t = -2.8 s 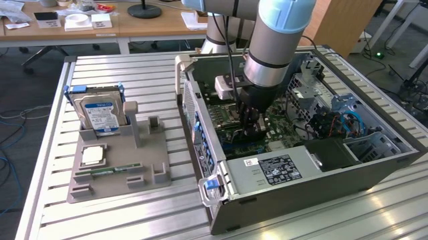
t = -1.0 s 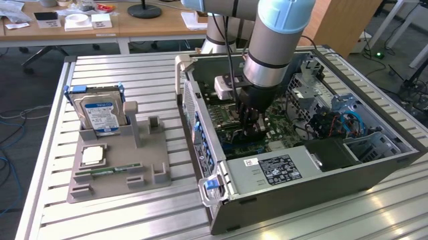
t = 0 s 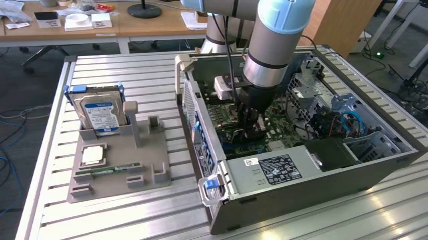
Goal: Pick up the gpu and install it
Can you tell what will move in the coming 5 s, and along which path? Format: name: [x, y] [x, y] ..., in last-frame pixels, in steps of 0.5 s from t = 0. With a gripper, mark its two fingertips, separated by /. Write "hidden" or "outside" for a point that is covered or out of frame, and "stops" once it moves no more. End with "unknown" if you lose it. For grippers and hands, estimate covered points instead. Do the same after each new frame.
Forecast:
gripper: [240, 132]/[244, 139] [239, 129]/[245, 142] [239, 128]/[245, 142] [240, 126]/[246, 140] [241, 123]/[247, 136] [242, 118]/[248, 131] [243, 114]/[250, 127] [245, 109]/[251, 122] [247, 101]/[254, 115] stops

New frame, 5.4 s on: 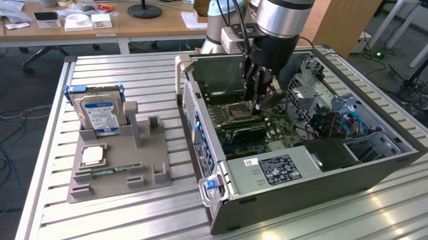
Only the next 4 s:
gripper: [247, 100]/[254, 114] [248, 102]/[253, 113] [249, 105]/[251, 110] [250, 107]/[250, 108] [250, 107]/[250, 108] [250, 109]/[250, 109] [249, 112]/[249, 112] [248, 115]/[248, 115] [247, 117]/[247, 117]

